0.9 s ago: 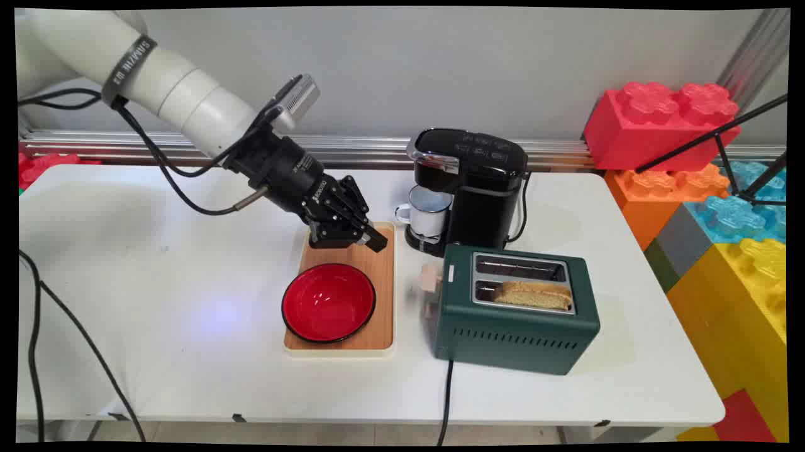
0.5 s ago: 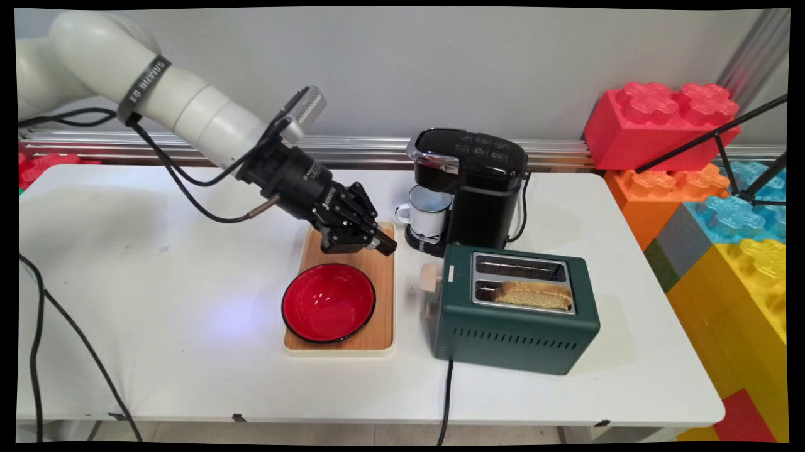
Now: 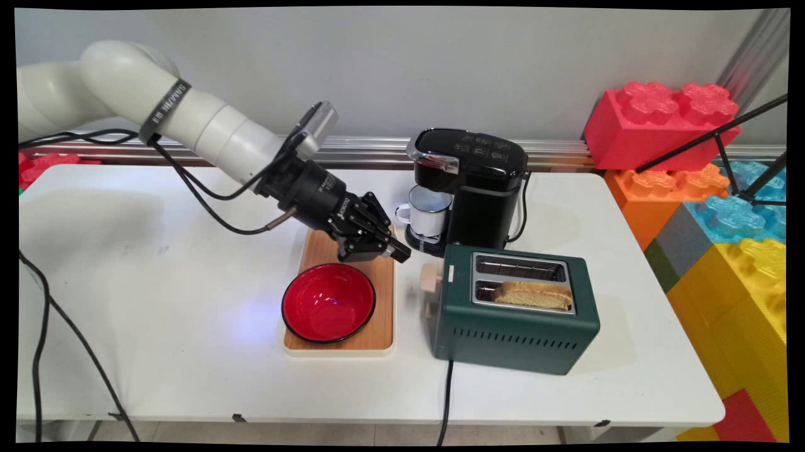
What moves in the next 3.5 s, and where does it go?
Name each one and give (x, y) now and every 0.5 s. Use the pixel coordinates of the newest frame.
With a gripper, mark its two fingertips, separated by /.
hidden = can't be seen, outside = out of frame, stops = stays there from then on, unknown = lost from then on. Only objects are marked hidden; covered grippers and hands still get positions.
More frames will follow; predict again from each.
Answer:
beige toaster lever: (429, 277) (429, 277) (429, 279) (429, 280) (428, 286) (428, 291) (428, 294) (428, 297)
black robot gripper: (404, 260)/(407, 252) (417, 267)/(420, 259) (424, 271)/(427, 264) (430, 275)/(434, 268) (429, 280)/(433, 274) (429, 284)/(433, 278) (429, 288)/(433, 282) (429, 291)/(433, 285)

